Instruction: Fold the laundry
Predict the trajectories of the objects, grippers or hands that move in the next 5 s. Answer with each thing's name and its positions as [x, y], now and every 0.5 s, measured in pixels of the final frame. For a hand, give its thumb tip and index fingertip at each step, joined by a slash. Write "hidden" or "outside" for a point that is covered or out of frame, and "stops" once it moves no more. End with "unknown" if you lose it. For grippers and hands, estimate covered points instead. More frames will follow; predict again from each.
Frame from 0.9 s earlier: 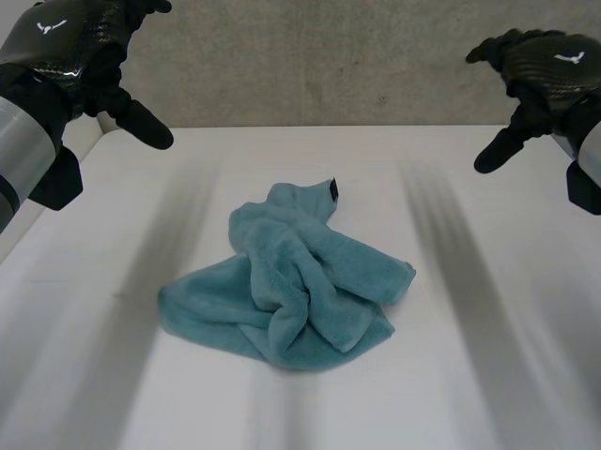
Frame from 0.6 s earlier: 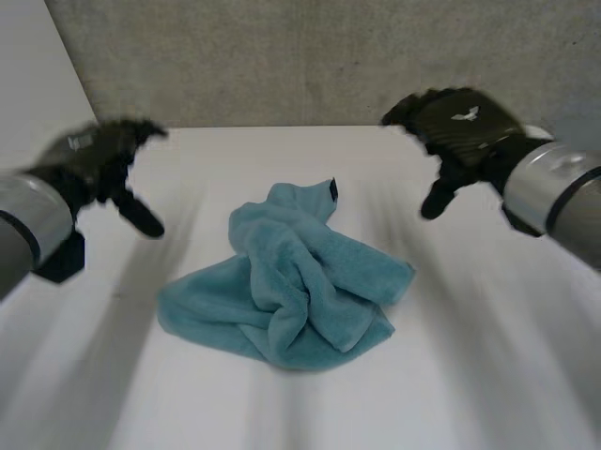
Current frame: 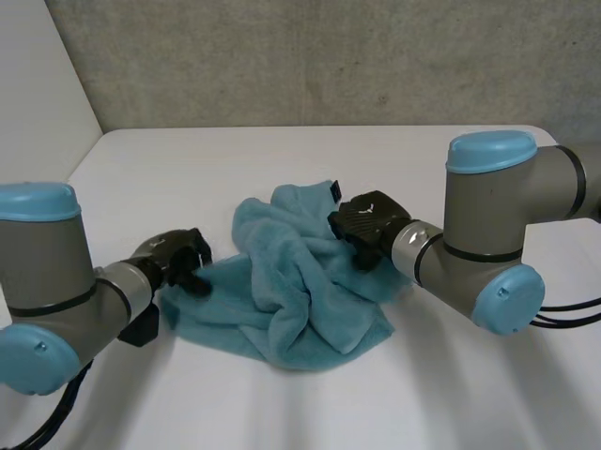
teal towel: [289, 283] [338, 311] [317, 286] [277, 267] [278, 230] [289, 227] [268, 217] [269, 224] [268, 219] [268, 185] [296, 112]
left robot hand: [206, 290]/[208, 262] [197, 225]/[198, 200] [192, 137]/[192, 106] [179, 28]/[174, 5] [163, 116]/[163, 91] [150, 185]/[152, 163] [126, 167]/[126, 145] [127, 182]/[128, 160] [121, 179]/[122, 157] [92, 155]/[91, 131] [84, 89]/[83, 67]
right robot hand: [360, 265]/[336, 234] [456, 388]/[380, 323] [376, 264]/[344, 201] [335, 247]/[322, 208] [376, 255]/[362, 227] [414, 283]/[386, 230] [453, 254]/[420, 198] [442, 252]/[403, 220] [441, 238]/[421, 223] [512, 167]/[499, 148] [544, 108]/[533, 88]

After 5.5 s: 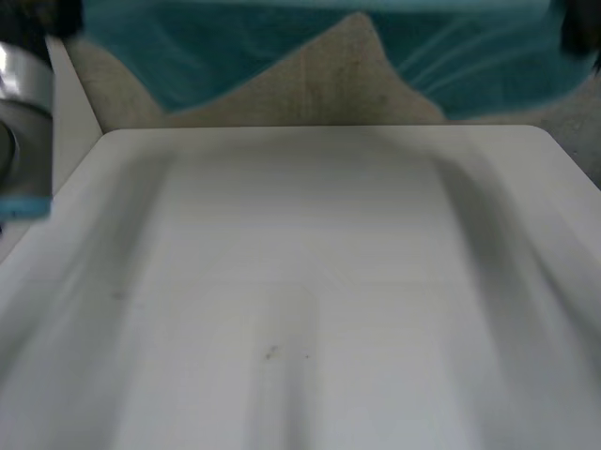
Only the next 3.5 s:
teal towel: [324, 39] [326, 119] [328, 199] [329, 231] [331, 232] [339, 234] [341, 238] [343, 240]
left robot hand: [75, 22]/[75, 2] [98, 106]/[99, 86] [121, 189]/[124, 170] [131, 223]/[133, 205] [129, 230]/[133, 211] [128, 243]/[136, 222] [148, 210]/[161, 175] [160, 190]/[177, 147]
right robot hand: [575, 49]/[567, 28] [544, 141]/[532, 111] [514, 233]/[497, 195] [493, 269]/[472, 237] [500, 270]/[478, 252] [571, 272]/[556, 252] [553, 234]/[535, 205] [542, 211]/[522, 176]

